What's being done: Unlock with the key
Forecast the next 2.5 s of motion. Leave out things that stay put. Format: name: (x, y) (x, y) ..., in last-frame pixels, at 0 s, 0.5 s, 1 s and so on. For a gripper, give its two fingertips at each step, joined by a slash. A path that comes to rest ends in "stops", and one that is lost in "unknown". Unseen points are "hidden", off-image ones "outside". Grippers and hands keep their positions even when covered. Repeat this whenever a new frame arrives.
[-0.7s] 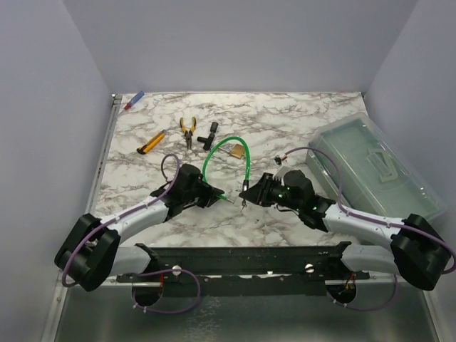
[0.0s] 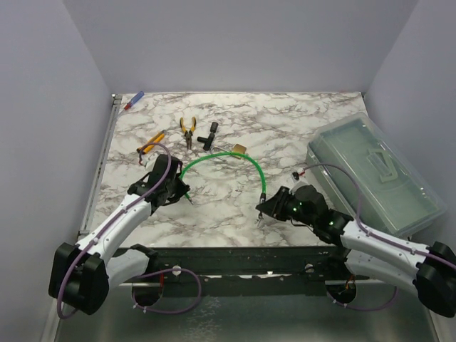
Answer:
green cable lock: (223, 184) (226, 188) (229, 191) stops
small silver key: (259, 221) (263, 222) (267, 224) stops
robot's left gripper: (185, 189)/(187, 188) (178, 196)/(180, 194) (173, 206)/(182, 199) (169, 196)/(183, 184) (158, 171)/(181, 161) (148, 166)/(172, 161)
robot's right gripper: (258, 206)/(261, 207) (269, 214)/(272, 215) (266, 208)/(269, 210) (268, 211)/(273, 213) (263, 199)/(280, 206) (268, 173)/(290, 173)

